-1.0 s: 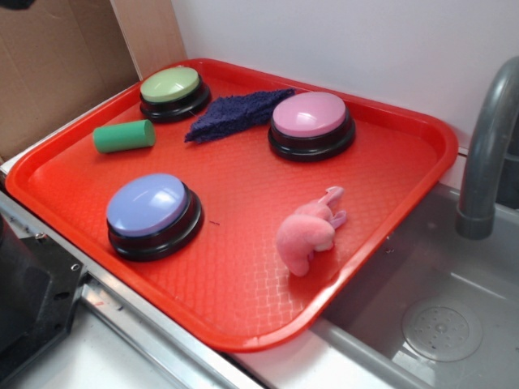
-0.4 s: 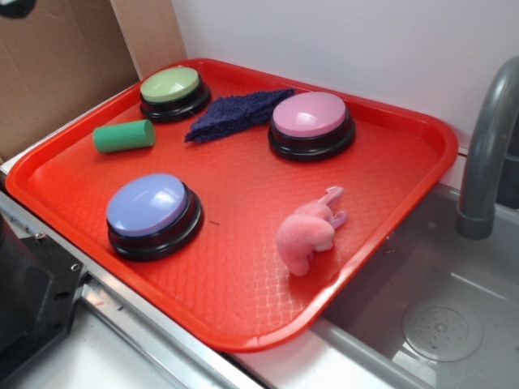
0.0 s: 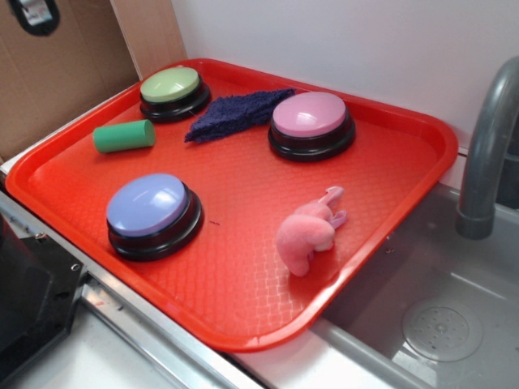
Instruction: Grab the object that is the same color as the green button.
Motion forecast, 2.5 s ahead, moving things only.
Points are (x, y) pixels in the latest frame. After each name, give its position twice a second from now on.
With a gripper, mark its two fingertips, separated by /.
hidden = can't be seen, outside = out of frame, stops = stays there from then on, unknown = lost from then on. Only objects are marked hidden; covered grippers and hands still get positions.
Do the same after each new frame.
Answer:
green cylinder: (124, 136) (124, 136) (124, 136) (122, 136) (118, 138) (106, 70)
robot's right gripper: (36, 8)/(54, 32) (84, 47)/(91, 83) (123, 103)/(128, 139) (125, 133)/(131, 159) (123, 133)/(131, 155) (98, 74)/(125, 90)

